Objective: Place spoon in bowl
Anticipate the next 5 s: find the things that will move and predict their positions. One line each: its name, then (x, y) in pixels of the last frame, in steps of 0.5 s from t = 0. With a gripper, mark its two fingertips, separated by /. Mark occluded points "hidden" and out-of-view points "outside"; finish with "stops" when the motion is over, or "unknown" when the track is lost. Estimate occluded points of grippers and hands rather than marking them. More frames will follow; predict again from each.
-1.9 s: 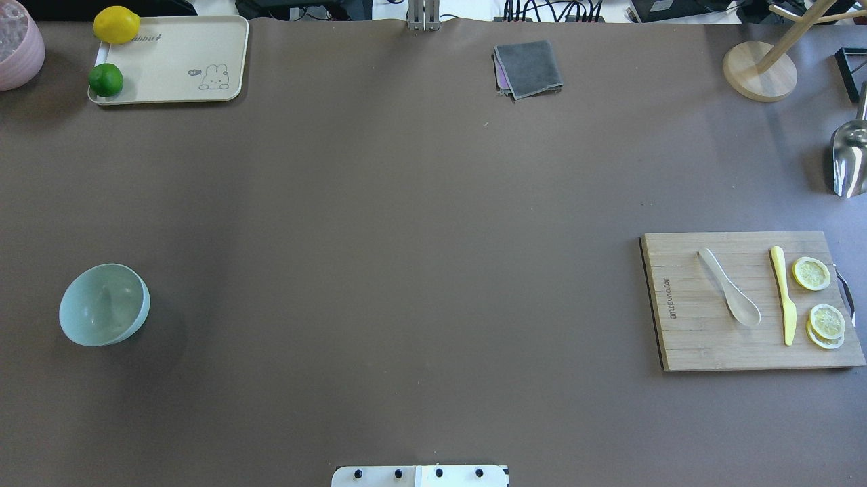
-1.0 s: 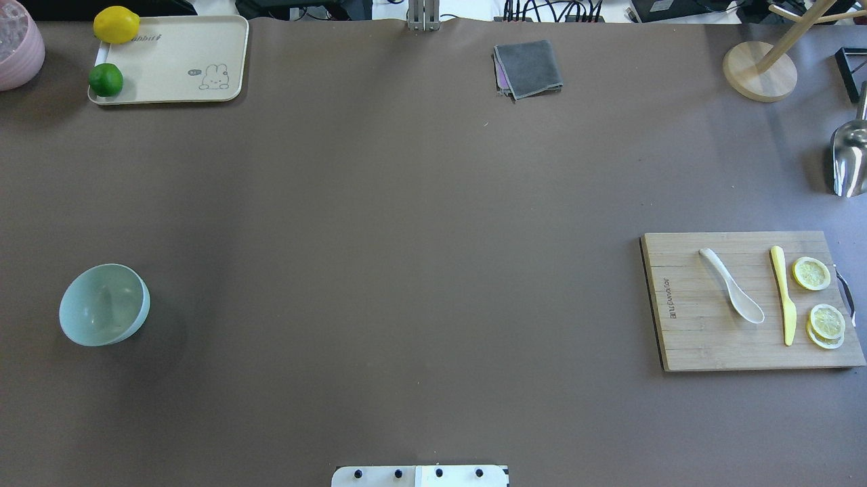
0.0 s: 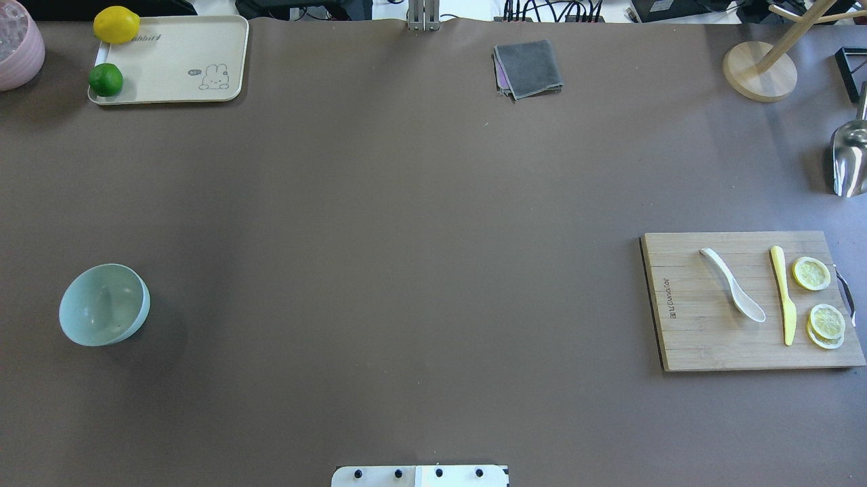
light green bowl: (104, 304) (104, 304) (104, 304) (104, 304) (104, 304) (104, 304) (104, 304) (116, 303) (177, 245) (319, 182) (412, 228)
robot's left gripper: outside outside outside/(1, 152) (9, 236)/(51, 235) (34, 286)/(74, 290) (52, 300)/(83, 305) (71, 305)/(85, 308) (88, 301)/(90, 301) (150, 251)/(151, 251) (289, 195)/(292, 194) (376, 239)/(379, 239)

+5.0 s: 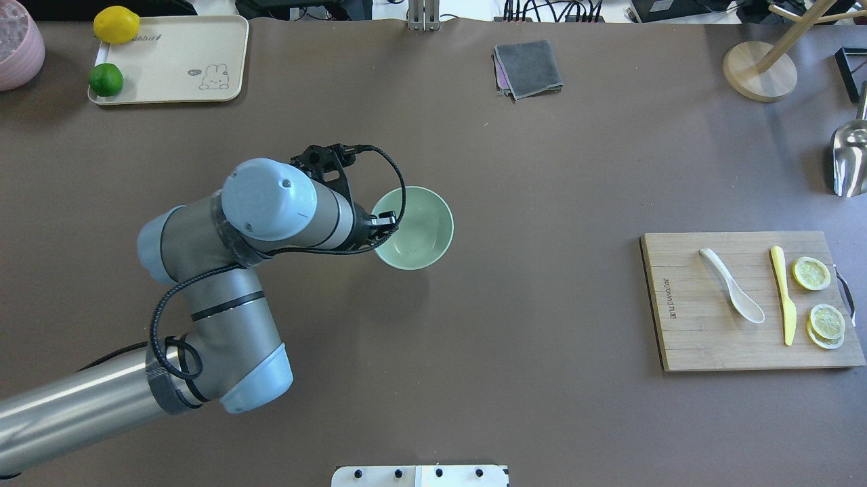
light green bowl: (412, 227) (417, 235) (423, 243) stops
white ceramic spoon: (734, 288) (734, 288) (734, 288) (734, 288) (734, 288) (734, 288) (734, 288) (734, 288) (730, 285) (714, 272) (696, 258)
robot's left gripper: (375, 238)/(377, 238) (390, 251)/(392, 250) (367, 249)/(402, 240) (303, 203)/(356, 192) (236, 187)/(290, 181) (230, 184)/(284, 179) stops
robot's right gripper: outside outside outside (863, 176)/outside (777, 222)/(821, 204) (730, 261)/(773, 241) (707, 272)/(748, 253) (696, 274)/(732, 259) (702, 275)/(726, 265) (709, 270)/(716, 266) (674, 239)/(683, 237)

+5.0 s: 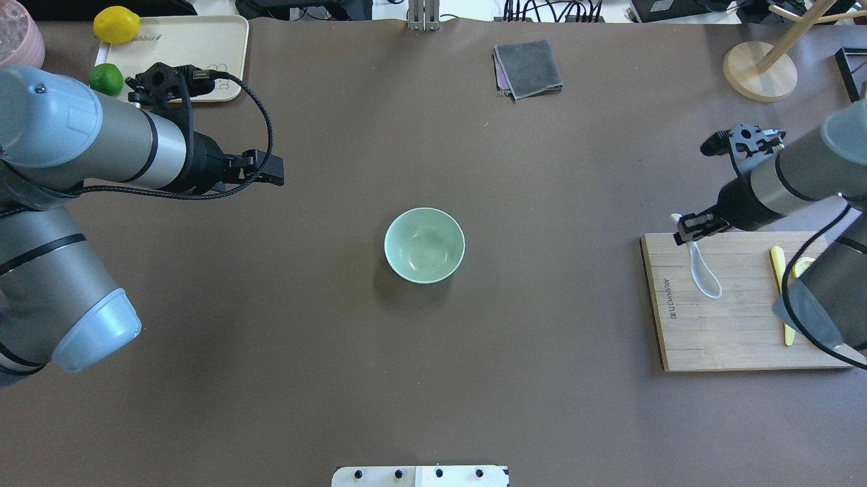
white ceramic spoon: (699, 260) (596, 214) (531, 201) (489, 210) (446, 218) (425, 229) stops
robot's left gripper: (225, 184)/(279, 179) (174, 181)/(228, 182) (91, 183)/(142, 192) (51, 174)/(104, 180) (34, 161)/(88, 165) (35, 152)/(89, 156) (35, 153)/(89, 156) (39, 144)/(92, 148) (22, 145)/(75, 150) outside/(28, 170) outside
robot's right gripper: (678, 241)/(686, 239) (582, 176)/(592, 177) (493, 173)/(504, 175) (441, 175)/(451, 177) (429, 186)/(439, 187) (422, 203)/(431, 204) (412, 216)/(430, 218) (423, 170)/(472, 179) (612, 115)/(666, 118) (821, 139)/outside outside

